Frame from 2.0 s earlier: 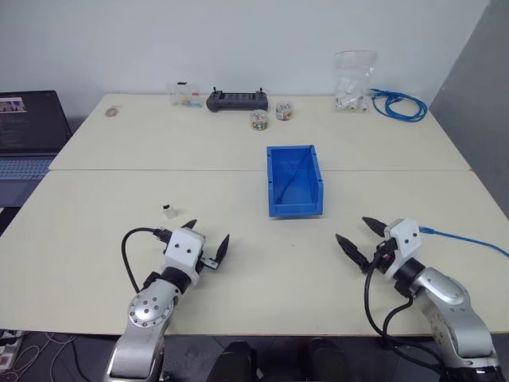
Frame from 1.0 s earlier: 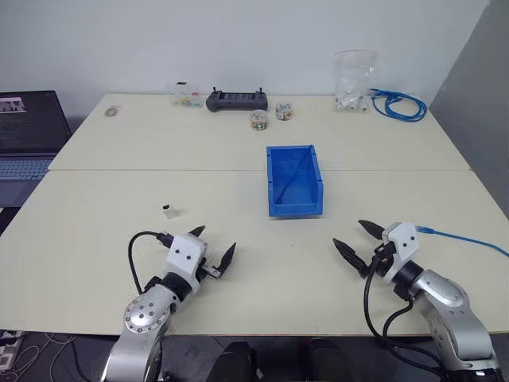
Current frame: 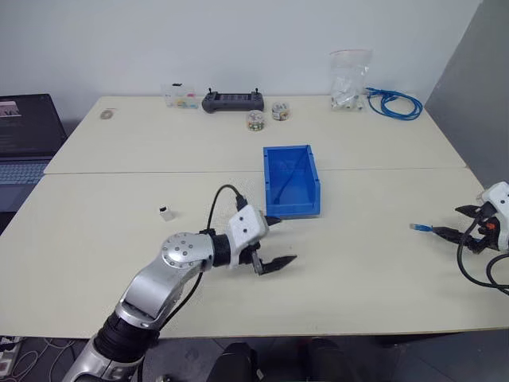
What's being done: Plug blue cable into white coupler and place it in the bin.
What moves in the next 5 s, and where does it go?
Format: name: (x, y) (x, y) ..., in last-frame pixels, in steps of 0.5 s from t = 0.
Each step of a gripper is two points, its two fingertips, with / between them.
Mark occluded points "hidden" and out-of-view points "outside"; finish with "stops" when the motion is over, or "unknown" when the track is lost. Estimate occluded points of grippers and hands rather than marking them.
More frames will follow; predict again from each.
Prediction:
short blue network cable: (465, 240) (459, 238) (459, 244) (368, 251) (318, 248) (318, 248) (318, 245) (318, 245) (322, 228) (352, 188) (360, 175)
left gripper: (282, 220)/(297, 256) (291, 219)/(305, 256) (285, 220)/(301, 256) (227, 245)/(245, 275) (207, 244)/(225, 271) (225, 242)/(242, 271) (253, 236)/(263, 269) (263, 253)/(266, 269) (270, 244)/(273, 253) (287, 222)/(289, 228) (291, 218)/(293, 222)
right gripper: (427, 228)/(454, 209) (420, 236)/(434, 221) (414, 234)/(416, 230) (318, 255)/(320, 250) (270, 260)/(270, 252) (274, 263)/(274, 233) (301, 283)/(307, 253) (299, 282)/(309, 252) (303, 286)/(313, 255) (304, 273)/(317, 249) (290, 227)/(303, 215)

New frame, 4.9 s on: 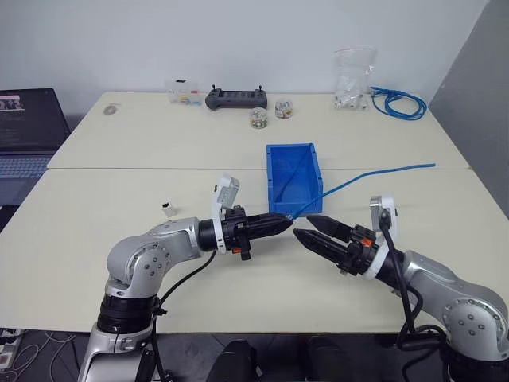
short blue network cable: (360, 177) (363, 170) (363, 155) (367, 154) (368, 156) (371, 156) (368, 151) (369, 154) (370, 153) (370, 155) (376, 157)
white coupler: (169, 211) (169, 211) (169, 211) (169, 211) (169, 211) (169, 211) (169, 211) (169, 211) (169, 211) (168, 210) (184, 218)
left gripper: (291, 218)/(293, 222) (291, 216)/(293, 220) (291, 217)/(293, 221) (292, 217)/(295, 223) (276, 215)/(289, 232) (210, 228)/(240, 244) (137, 222)/(186, 221) (142, 208)/(185, 207) (144, 210)/(183, 208) (157, 210)/(175, 209) (181, 215)/(191, 220)
right gripper: (293, 230)/(306, 217) (280, 217)/(292, 206) (284, 213)/(290, 207) (288, 212)/(291, 209) (288, 213)/(291, 210) (295, 209)/(298, 206) (293, 207)/(297, 204) (294, 207)/(297, 204) (294, 207)/(297, 204) (294, 209)/(297, 206) (299, 214)/(303, 211)

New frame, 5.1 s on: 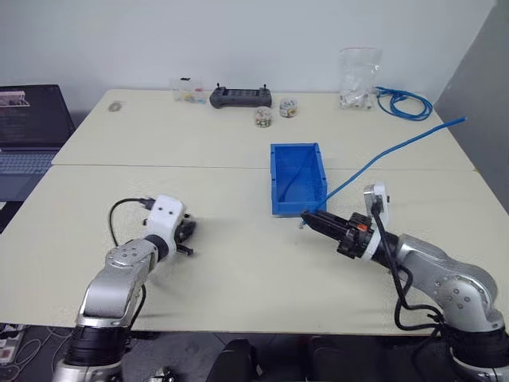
short blue network cable: (378, 157) (383, 166) (355, 176) (322, 189) (317, 195) (311, 200) (306, 204) (310, 200) (307, 205) (289, 207) (287, 206)
white coupler: (188, 220) (256, 247) (274, 255) (273, 258) (272, 259) (272, 260) stops
left gripper: (185, 216)/(196, 223) (255, 241)/(262, 255) (275, 247)/(279, 264) (273, 250)/(278, 266) (272, 250)/(278, 266) (272, 250)/(277, 266) (271, 251)/(277, 267) (272, 251)/(278, 267) stops
right gripper: (301, 215)/(304, 212) (304, 230)/(307, 225) (285, 232)/(289, 226) (266, 244)/(269, 237) (265, 248)/(268, 241) (264, 251)/(268, 244) (263, 253)/(266, 246) stops

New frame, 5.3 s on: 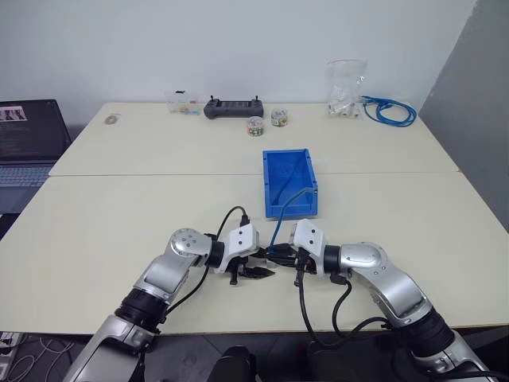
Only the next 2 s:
short blue network cable: (285, 205) (328, 156) (340, 121) (308, 126) (301, 154)
white coupler: (270, 263) (281, 229) (289, 199) (289, 196) (291, 195)
left gripper: (270, 254)/(276, 273) (247, 220)/(260, 250) (247, 184)/(267, 215) (258, 163)/(280, 191) (210, 156)/(239, 177)
right gripper: (263, 255)/(266, 247) (278, 221)/(280, 215) (288, 185)/(290, 181) (292, 158)/(295, 154) (323, 168)/(341, 150)

